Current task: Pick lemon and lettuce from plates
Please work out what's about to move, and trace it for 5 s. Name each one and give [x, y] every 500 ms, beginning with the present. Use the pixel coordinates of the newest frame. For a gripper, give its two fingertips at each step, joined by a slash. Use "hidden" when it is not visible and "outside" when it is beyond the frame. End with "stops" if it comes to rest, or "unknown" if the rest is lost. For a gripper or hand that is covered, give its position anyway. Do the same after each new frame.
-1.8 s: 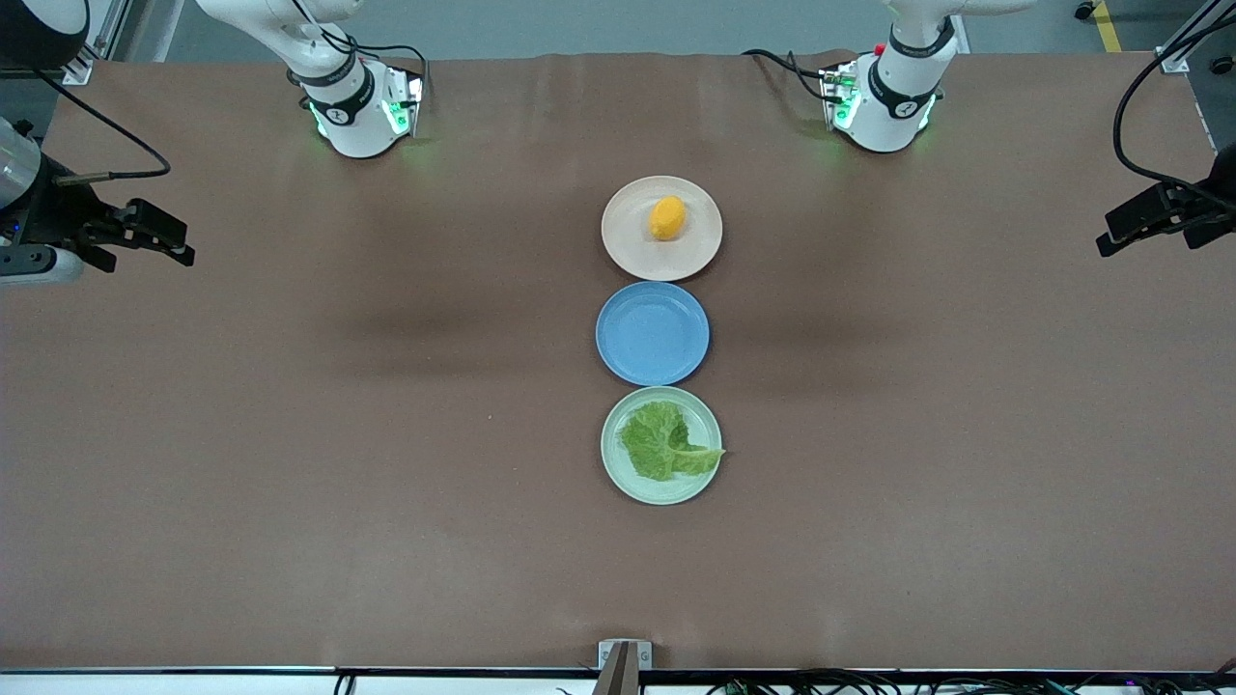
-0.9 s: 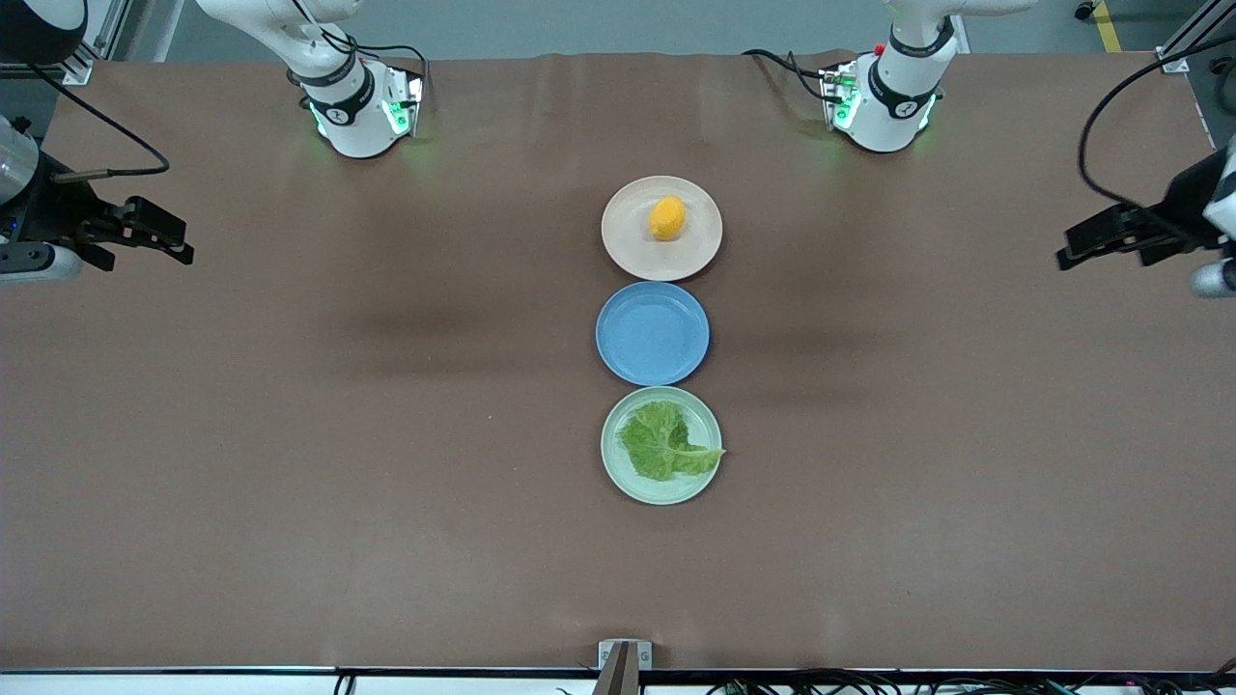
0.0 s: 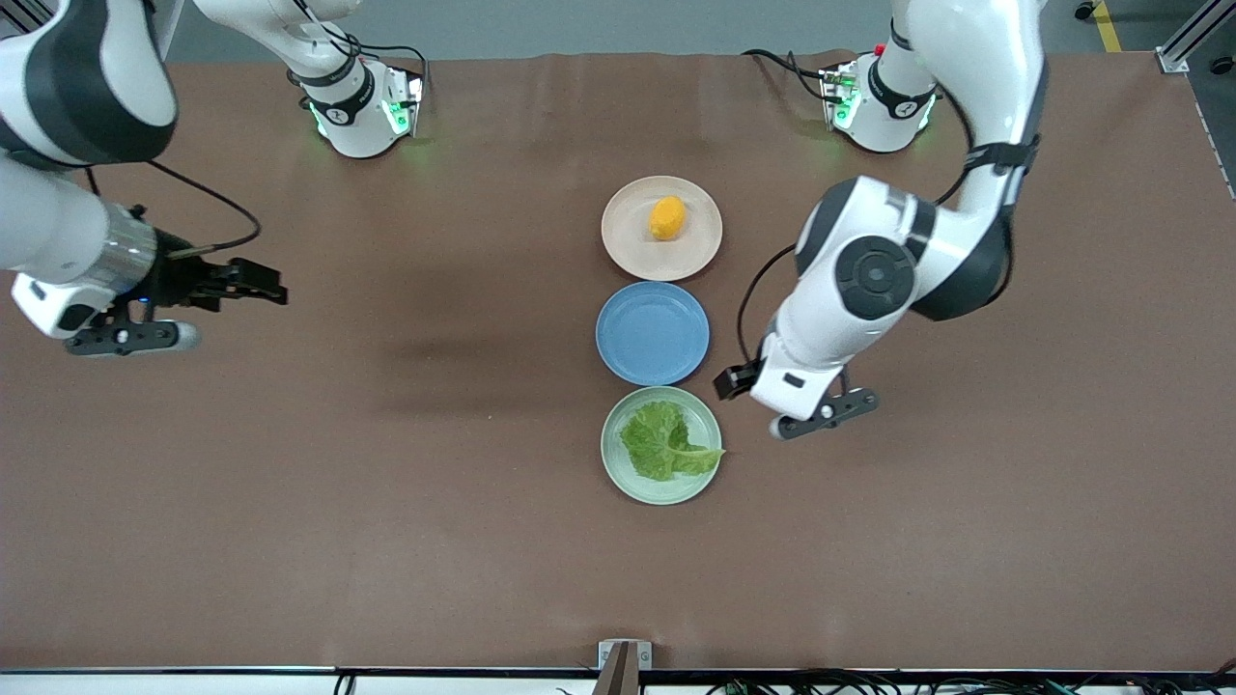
yellow lemon: [666, 216] [666, 216] [666, 216] [666, 216] [666, 217] [665, 219] [660, 225] [630, 245] [517, 302] [388, 350] [333, 361]
green lettuce leaf: [664, 442] [664, 442] [664, 442] [664, 442] [664, 444] [664, 447] [666, 450] [674, 457] [739, 450] [838, 419] [888, 395]
robot's left gripper: [729, 393]/[785, 374] [646, 417]/[697, 401] [635, 431]/[685, 419] [641, 434]/[690, 423] [648, 433]/[684, 424] [654, 432]/[677, 427] [661, 431]/[668, 430] [660, 437]/[664, 436] [717, 431]/[722, 429] [852, 393]/[856, 391] [904, 370]/[908, 369]
robot's right gripper: [222, 302]/[285, 297] [428, 236]/[490, 248] [561, 188]/[613, 207] [617, 199]/[659, 221] [640, 220]/[683, 239] [644, 207]/[685, 224] [649, 214]/[678, 226] [625, 231]/[658, 242] [506, 289]/[543, 297] [345, 352]/[382, 355] [308, 354]/[342, 351]

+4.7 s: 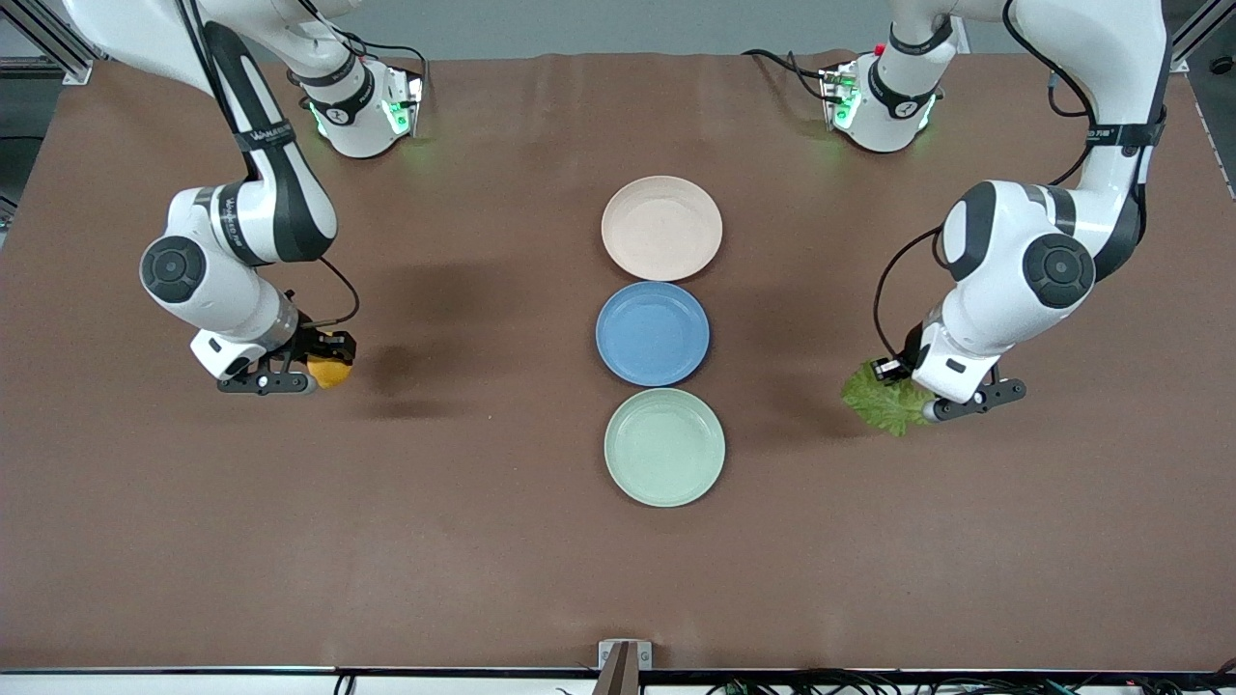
yellow lemon: [330, 365] [336, 357] [343, 350] [348, 342] stops
green lettuce leaf: [886, 400] [889, 391] [892, 382] [895, 374] stops
robot's left gripper: [886, 381]/[890, 380] [906, 361]/[909, 361] [898, 353]/[911, 352] [904, 340]/[953, 336] [970, 311]/[1031, 306] [1047, 289]/[1116, 282] [1097, 282]/[1175, 272] [1104, 276]/[1182, 266] stops
robot's right gripper: [310, 360]/[346, 360] [318, 346]/[351, 343] [326, 342]/[359, 338] [318, 342]/[366, 335] [275, 351]/[330, 343] [211, 324]/[275, 317] [122, 286]/[200, 281] [130, 291]/[206, 285] [105, 294]/[179, 289] [99, 271]/[174, 265] [92, 238]/[170, 231]

